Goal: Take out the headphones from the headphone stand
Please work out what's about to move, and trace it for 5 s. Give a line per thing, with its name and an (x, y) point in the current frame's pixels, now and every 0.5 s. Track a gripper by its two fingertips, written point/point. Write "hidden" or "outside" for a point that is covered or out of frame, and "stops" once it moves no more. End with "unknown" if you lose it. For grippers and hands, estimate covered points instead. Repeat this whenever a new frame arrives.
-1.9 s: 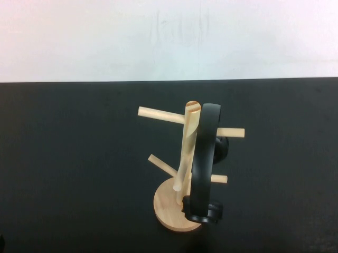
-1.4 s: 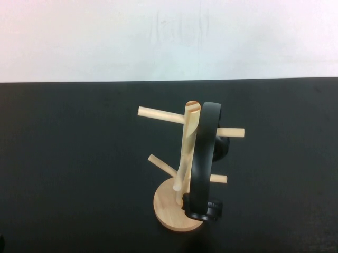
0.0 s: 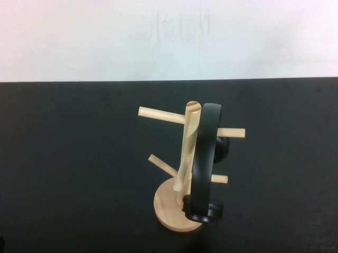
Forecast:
black headphones: (206, 163) (206, 164) (206, 163) (206, 163) (206, 163) (206, 163) (206, 163) (206, 163) (206, 164) (207, 161) (210, 157)
robot's right gripper: outside outside outside (264, 162)/(268, 158) (216, 170)/(226, 163) (208, 173)/(217, 165) (209, 172)/(218, 164) (206, 177)/(215, 169) (204, 182)/(211, 174) (207, 178)/(208, 178) (209, 175)/(210, 174)

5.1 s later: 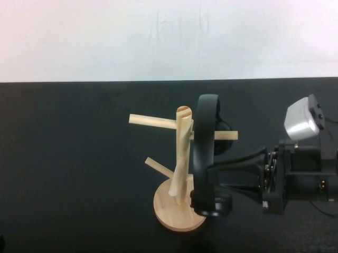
black headphones: (211, 156) (235, 146) (281, 140) (324, 148) (315, 174) (308, 194) stops
robot's right gripper: (210, 173)/(211, 172) (218, 173)/(219, 172) (274, 162)/(275, 161) outside (320, 180)/(320, 180) (313, 154)/(322, 156) (335, 199)/outside outside outside outside outside

